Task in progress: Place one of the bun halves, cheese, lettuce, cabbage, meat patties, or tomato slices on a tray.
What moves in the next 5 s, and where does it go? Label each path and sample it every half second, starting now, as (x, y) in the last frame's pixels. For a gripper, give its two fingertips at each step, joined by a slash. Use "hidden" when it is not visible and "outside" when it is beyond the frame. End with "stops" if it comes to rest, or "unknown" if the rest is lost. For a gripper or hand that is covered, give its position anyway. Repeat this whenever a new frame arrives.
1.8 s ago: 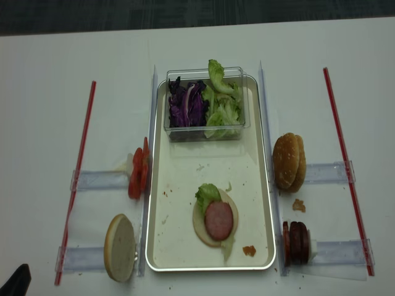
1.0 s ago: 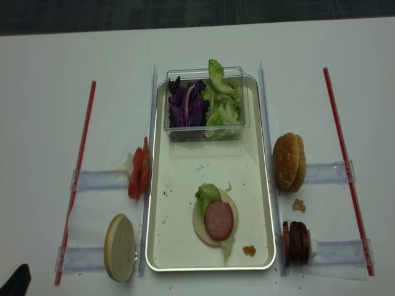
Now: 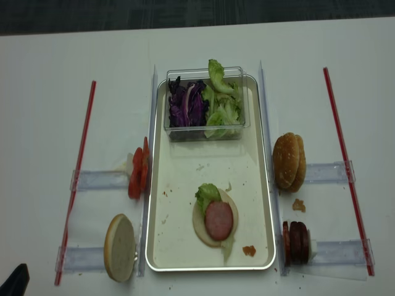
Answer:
black robot gripper: (0, 263)/(24, 264) (0, 261)/(31, 262) (3, 258)/(39, 258) (11, 243)/(45, 244) (19, 215)/(50, 218) (29, 185)/(58, 187) (40, 156)/(69, 157) (52, 127)/(80, 127) (62, 99)/(89, 98) (69, 82)/(96, 81) (84, 80)/(109, 78)

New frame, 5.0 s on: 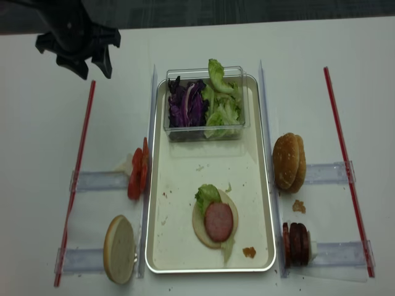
black robot gripper: (85, 80)/(110, 78) (94, 88)/(116, 86) (105, 93)/(126, 92) (122, 91)/(144, 90) (145, 86)/(167, 85) (168, 82)/(189, 82) (180, 90)/(202, 88) (179, 98)/(201, 95) (180, 103)/(198, 101) (183, 105)/(193, 103) (185, 104)/(190, 102)

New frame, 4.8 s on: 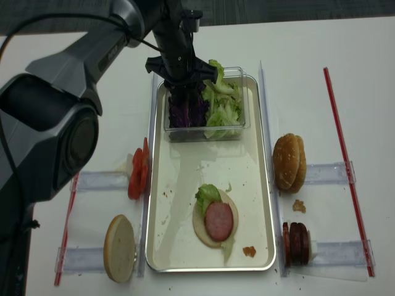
purple cabbage strip: (188, 105) (186, 104) (185, 104) (179, 103) (170, 117) (175, 145) (182, 175) (191, 202) (205, 215) (208, 215) (211, 215)
black robot gripper: (185, 105)/(190, 104) (184, 102)/(189, 101) (183, 100)/(188, 98) (180, 94)/(185, 93) (171, 109)/(176, 107) (177, 135)/(182, 135) (185, 165)/(190, 166) (195, 190)/(200, 192) (209, 204)/(214, 206) (212, 206)/(216, 208) (215, 207)/(219, 210)

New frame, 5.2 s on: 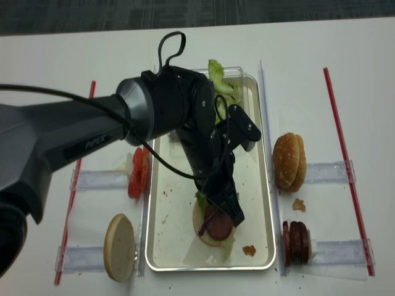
purple cabbage strip: (211, 216) (211, 218) (211, 219) (216, 222) stops
black robot gripper: (214, 209)/(218, 212) (213, 211)/(218, 214) (211, 212)/(218, 217) (208, 212)/(222, 220) (207, 199)/(223, 209) (206, 179)/(222, 190) (206, 158)/(222, 172) (176, 126)/(192, 136) (128, 106)/(144, 111) (80, 95)/(97, 95) (68, 99)/(85, 97)

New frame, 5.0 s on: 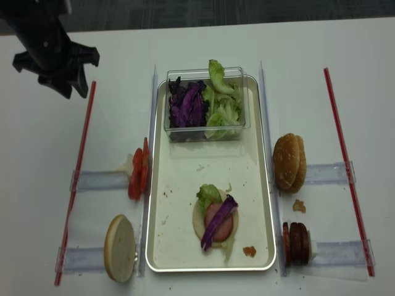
black robot gripper: (68, 99)/(85, 97) (54, 128)/(76, 127) (41, 186)/(66, 187) (39, 230)/(64, 228) (35, 268)/(62, 259) (27, 255)/(53, 261) (23, 255)/(51, 261) (13, 257)/(44, 258) (6, 257)/(37, 259) (0, 259)/(30, 261) (0, 262)/(23, 263)

